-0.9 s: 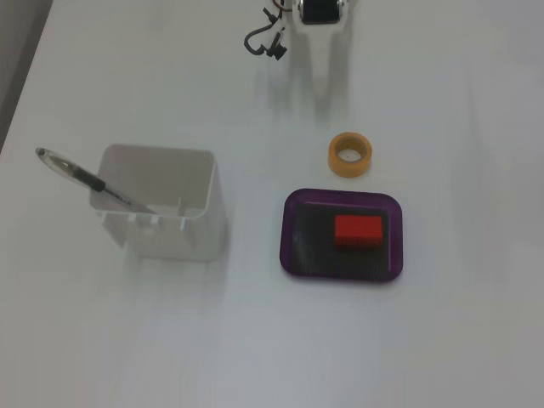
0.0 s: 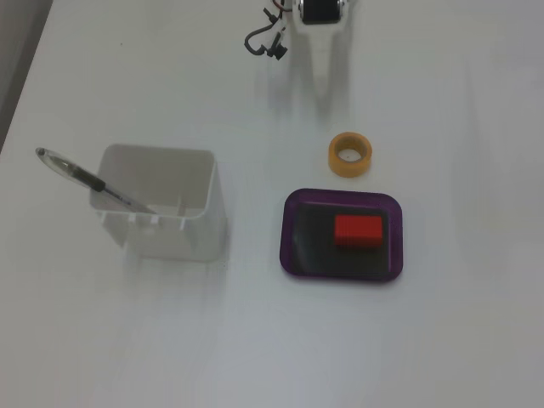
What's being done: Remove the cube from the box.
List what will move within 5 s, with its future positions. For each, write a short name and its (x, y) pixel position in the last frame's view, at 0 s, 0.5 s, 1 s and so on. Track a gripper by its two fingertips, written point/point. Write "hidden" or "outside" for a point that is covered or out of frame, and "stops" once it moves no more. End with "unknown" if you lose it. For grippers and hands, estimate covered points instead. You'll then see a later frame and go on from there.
red block: (358, 231) (358, 231) (358, 231) (358, 230) (358, 229) (364, 188) (356, 100) (311, 118) (298, 126) (297, 133) (296, 142)
gripper: (321, 81)/(321, 81) (332, 82)/(335, 87) (370, 169)/(378, 189) (373, 220)/(381, 242) (352, 225)/(354, 232) (364, 191)/(366, 196) (353, 90)/(354, 96) (306, 121)/(305, 125) (287, 129)/(286, 133) (287, 135)/(287, 139) (286, 140)/(287, 149)

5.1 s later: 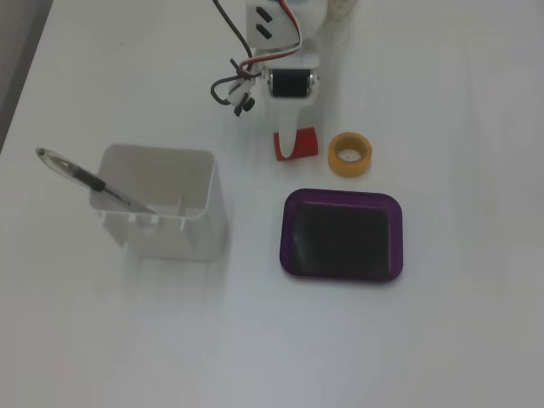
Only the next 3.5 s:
gripper: (285, 141)/(286, 150) (282, 88)/(282, 93) (292, 83)/(291, 87) (293, 93)/(293, 96) stops

